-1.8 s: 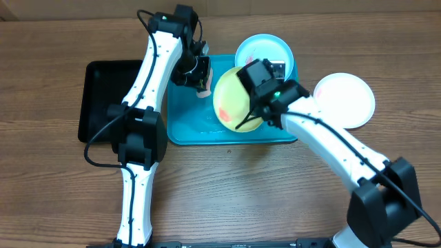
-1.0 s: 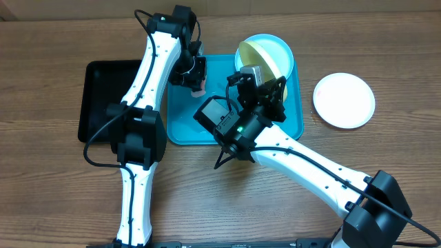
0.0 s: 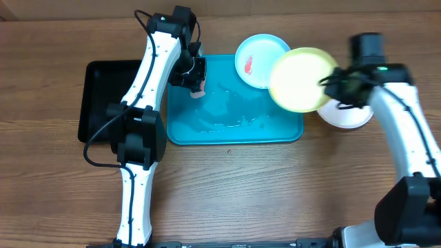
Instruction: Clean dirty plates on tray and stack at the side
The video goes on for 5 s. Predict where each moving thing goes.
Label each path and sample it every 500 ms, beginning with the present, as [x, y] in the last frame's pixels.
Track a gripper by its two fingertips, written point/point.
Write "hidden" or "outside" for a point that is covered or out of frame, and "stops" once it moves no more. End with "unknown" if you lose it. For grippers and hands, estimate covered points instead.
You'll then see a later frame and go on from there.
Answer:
yellow plate: [303, 80] [349, 81] [344, 96] [345, 100] stops
light blue plate: [264, 61] [264, 61] [264, 61] [264, 61] [264, 62] [255, 74] [236, 97] [235, 97] [231, 98] [220, 97] [218, 98]
pink and green sponge: [198, 86] [198, 86] [198, 86] [198, 86] [198, 86] [198, 86] [198, 86] [199, 86] [200, 86] [203, 91] [208, 105]
robot's left gripper: [197, 88]/[197, 88] [197, 88]/[197, 88] [197, 88]/[197, 88] [197, 88]/[197, 88] [197, 87]/[198, 87] [197, 87]/[198, 87] [198, 87]/[198, 87] [198, 87]/[198, 87] [199, 86]/[199, 86] [208, 90]/[208, 90] [202, 105]/[202, 105]
robot's right gripper: [339, 93]/[339, 93] [374, 103]/[374, 103] [363, 113]/[371, 121] [325, 69]/[334, 78] [282, 82]/[287, 87] [271, 92]/[273, 93] [250, 118]/[261, 122] [265, 97]/[277, 98] [259, 100]/[260, 100] [248, 103]/[248, 103] [248, 102]/[248, 102]

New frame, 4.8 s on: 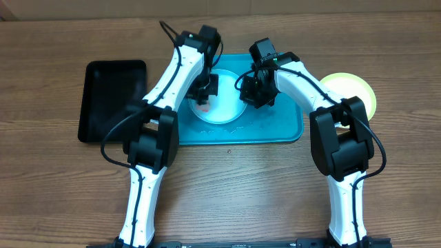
pink and green sponge: [203, 101] [216, 110] [220, 102] [213, 97] [226, 107] [201, 99] [227, 110] [205, 94] [204, 97] [202, 100] [210, 110]
robot's left gripper: [202, 101]/[202, 101] [221, 120]/[221, 120] [220, 102]/[220, 102] [210, 105]/[210, 105] [230, 106]/[230, 106] [199, 106]/[199, 107] [228, 113]/[228, 113] [195, 99]/[195, 99] [221, 116]/[222, 116] [197, 93]/[198, 93] [221, 120]/[221, 120]

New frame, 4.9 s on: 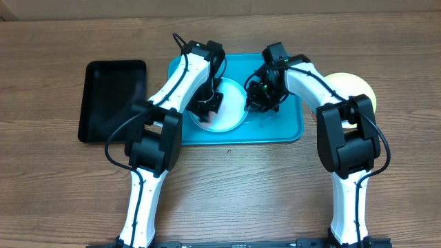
light blue plate: [218, 104] [220, 99] [228, 103] [261, 86] [278, 75] [277, 72] [272, 76] [301, 74] [329, 79] [341, 93] [345, 99]
pink and green sponge: [207, 113] [220, 96] [186, 78] [194, 85] [198, 88] [199, 88] [199, 88] [199, 88] [198, 88] [195, 88] [168, 77]
robot's left gripper: [210, 121]/[210, 121] [216, 100]/[216, 100] [186, 79]/[186, 79] [196, 87]/[196, 87] [198, 89]/[198, 88] [199, 88]/[199, 88] [199, 88]/[199, 88] [199, 88]/[199, 88] [199, 88]/[199, 88] [198, 89]/[199, 89] [172, 69]/[172, 69]
robot's right gripper: [248, 110]/[248, 110] [250, 109]/[250, 109] [258, 112]/[258, 112] [297, 89]/[297, 89] [306, 86]/[306, 86] [302, 83]/[302, 83] [298, 86]/[298, 86] [324, 85]/[324, 85] [373, 107]/[373, 107] [362, 107]/[379, 125] [333, 77]/[357, 93]

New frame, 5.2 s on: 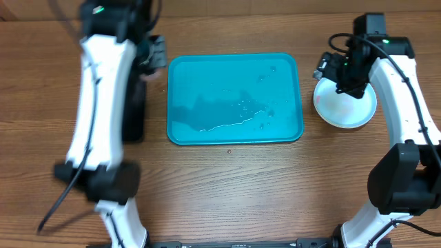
pink and green sponge: [151, 70] [106, 95] [123, 112] [121, 110] stops
robot's left gripper: [143, 71]/[143, 71] [105, 97]/[105, 96] [120, 116]/[124, 114] [87, 95]/[121, 84] [68, 60]/[109, 47] [71, 61]/[112, 47] stops
robot's right gripper: [314, 75]/[341, 90] [301, 75]/[331, 88] [301, 77]/[331, 89] [302, 79]/[332, 91] [322, 66]/[361, 80] [332, 72]/[373, 86] [335, 50]/[378, 56] [317, 118]/[356, 111] [302, 142]/[337, 132] [303, 145]/[338, 136] [303, 145]/[338, 136]

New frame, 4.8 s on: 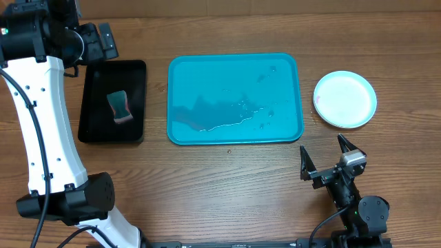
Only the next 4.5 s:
robot's left gripper: [72, 61]/[112, 48] [72, 61]/[112, 48] [57, 45]/[104, 32] [82, 90]/[127, 85] [114, 128]/[157, 135] [120, 142]/[159, 148] stops

